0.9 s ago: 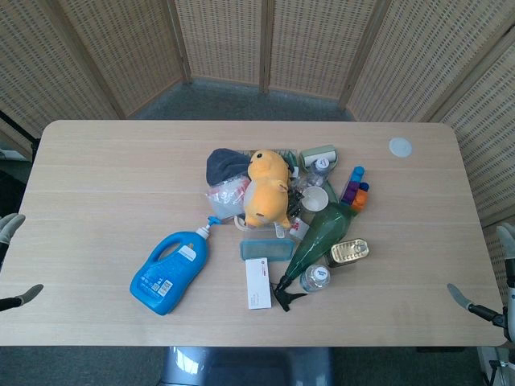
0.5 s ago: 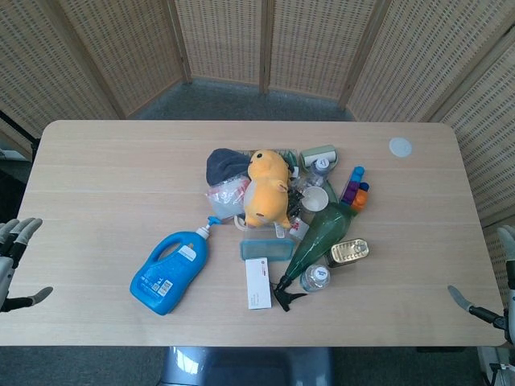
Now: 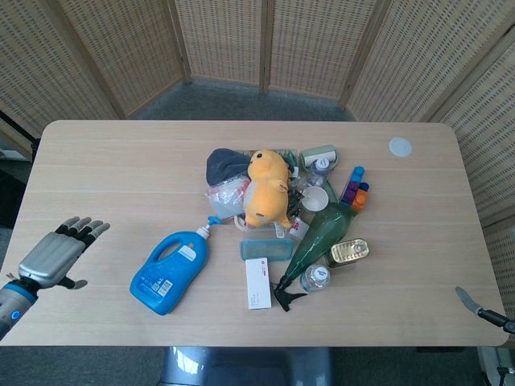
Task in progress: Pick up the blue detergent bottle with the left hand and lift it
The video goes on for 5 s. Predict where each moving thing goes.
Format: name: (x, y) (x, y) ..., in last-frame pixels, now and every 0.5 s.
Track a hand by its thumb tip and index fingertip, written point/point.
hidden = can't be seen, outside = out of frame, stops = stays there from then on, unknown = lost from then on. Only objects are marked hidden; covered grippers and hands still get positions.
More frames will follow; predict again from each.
blue detergent bottle: (171, 269) (171, 269) (171, 269) (178, 269) (187, 271) (188, 271) (188, 271) (188, 271) (188, 271) (184, 275) (193, 251)
left robot hand: (87, 282)/(109, 225) (105, 283)/(144, 239) (98, 301)/(142, 261) (106, 318)/(152, 279) (115, 310)/(159, 268) (103, 277)/(144, 233) (125, 261)/(159, 218) (144, 251)/(172, 217) (153, 245)/(174, 223) (152, 244)/(167, 233) (148, 230)/(167, 213)
right robot hand: (456, 287)/(513, 231) (460, 287)/(513, 232) (463, 287)/(513, 232) (465, 288)/(513, 232) (464, 289)/(513, 233) (458, 292)/(513, 236) (457, 293)/(513, 236) (457, 293)/(513, 237) (457, 294)/(513, 238) (459, 296)/(513, 240) (455, 298)/(513, 240)

